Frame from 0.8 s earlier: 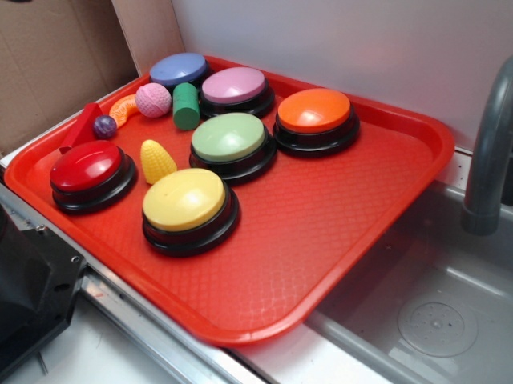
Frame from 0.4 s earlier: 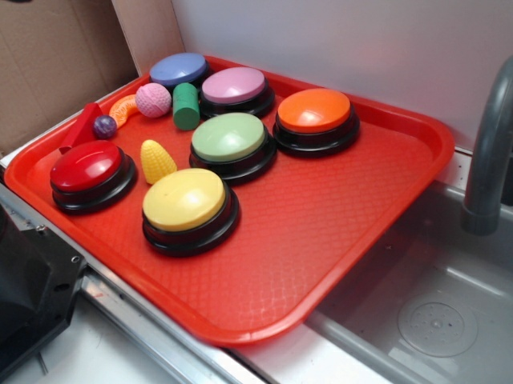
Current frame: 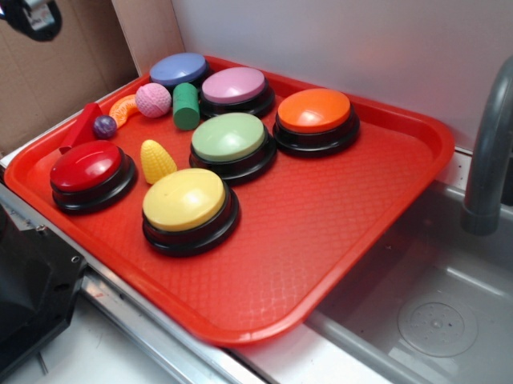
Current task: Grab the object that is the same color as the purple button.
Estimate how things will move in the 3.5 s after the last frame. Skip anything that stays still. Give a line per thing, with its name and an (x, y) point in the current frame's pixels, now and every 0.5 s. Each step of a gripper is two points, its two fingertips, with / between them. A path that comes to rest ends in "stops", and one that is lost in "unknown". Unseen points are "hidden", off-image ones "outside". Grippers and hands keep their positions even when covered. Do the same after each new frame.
small purple ball: (105, 126) (105, 126) (105, 126) (105, 126) (103, 126) (101, 126) (91, 129) (79, 105)
toy orange slice: (123, 109) (123, 109) (123, 109) (123, 109) (131, 103) stops
pink textured ball: (153, 100) (153, 100) (153, 100) (153, 100) (155, 105) (152, 109) (148, 111) (146, 111)
red block: (82, 130) (82, 130) (82, 130) (82, 130) (75, 135) (74, 136) (62, 145) (56, 150)
robot's right gripper: (18, 19)/(51, 34) (56, 48)/(80, 65) (83, 77)/(105, 97) (100, 98)/(121, 119) (114, 119)/(132, 140) (114, 125)/(127, 140) (101, 128)/(111, 138) (88, 113)/(101, 121)

